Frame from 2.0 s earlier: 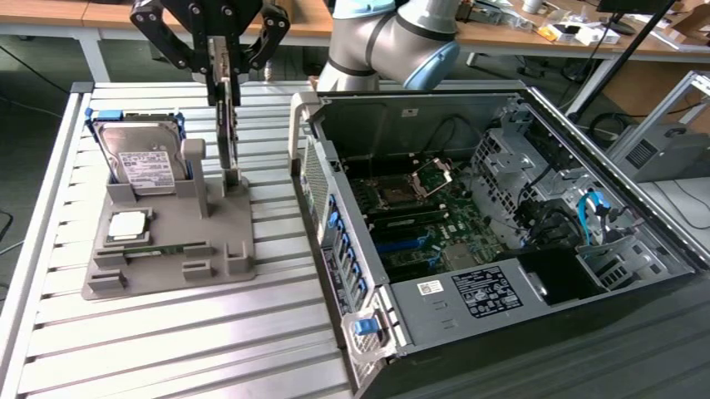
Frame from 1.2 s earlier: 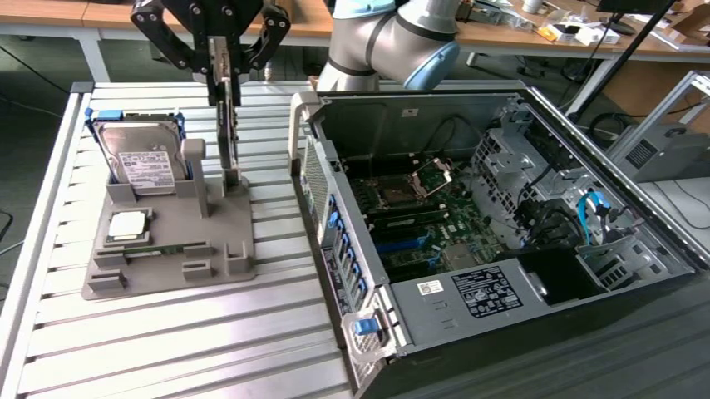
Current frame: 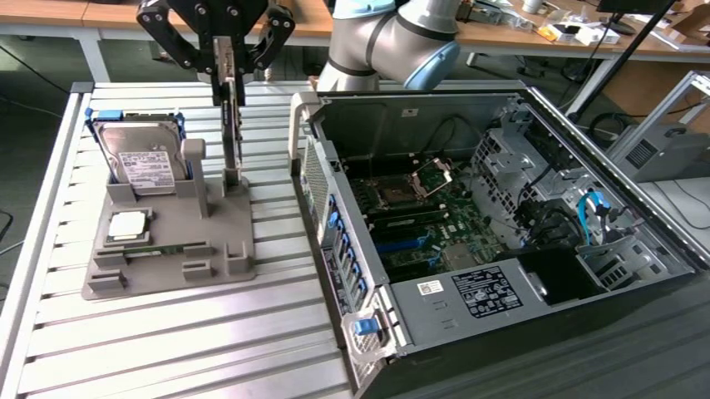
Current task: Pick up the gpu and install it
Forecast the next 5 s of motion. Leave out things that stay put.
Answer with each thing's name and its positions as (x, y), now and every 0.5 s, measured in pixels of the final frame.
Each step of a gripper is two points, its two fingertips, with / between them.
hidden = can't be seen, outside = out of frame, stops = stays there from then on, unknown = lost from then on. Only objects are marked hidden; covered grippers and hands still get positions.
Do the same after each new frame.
graphics card with metal bracket: (230, 107) (233, 107) (236, 107) (236, 107) (237, 107) (238, 107) (239, 107) stops

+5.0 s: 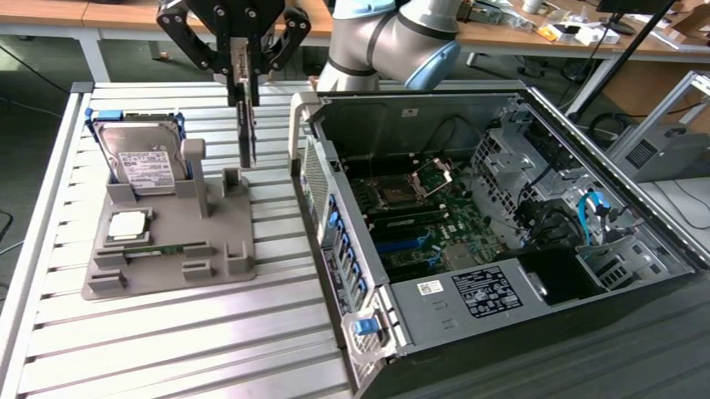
graphics card with metal bracket: (244, 107) (246, 107) (247, 107) (249, 107) (254, 107) (258, 107) (261, 107) (265, 107) (268, 107) (271, 107) (276, 107)
gripper: (252, 101)/(236, 101) (253, 101)/(236, 101) (253, 101)/(237, 101) (255, 101)/(238, 101) (263, 101)/(246, 101) (266, 101)/(250, 101) (269, 101)/(253, 101) (271, 101)/(255, 101) (274, 101)/(259, 101) (277, 101)/(262, 101) (282, 101)/(266, 101)

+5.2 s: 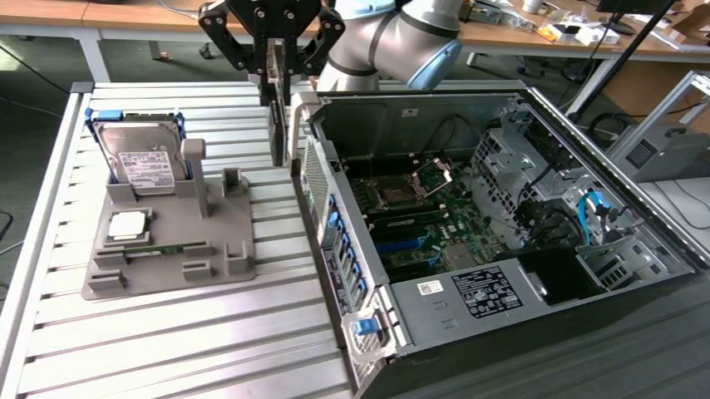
graphics card with metal bracket: (277, 107) (280, 107) (282, 107) (284, 107) (286, 107) (288, 107) (289, 107) (290, 107) stops
gripper: (283, 101)/(267, 101) (285, 101)/(270, 101) (287, 101)/(271, 101) (289, 100)/(273, 101) (290, 100)/(275, 101) (292, 100)/(276, 101) (293, 100)/(278, 101) (295, 100)/(279, 101) stops

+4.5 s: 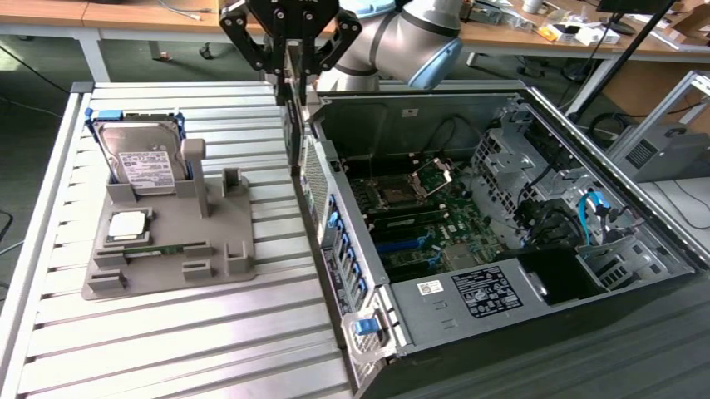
graphics card with metal bracket: (294, 107) (295, 107) (297, 107) (298, 107) (300, 107) (301, 107) (303, 107) (305, 107) stops
gripper: (298, 100)/(282, 100) (299, 100)/(284, 100) (300, 100)/(285, 100) (301, 100)/(286, 100) (303, 100)/(288, 100) (305, 100)/(290, 100) (307, 100)/(292, 100) stops

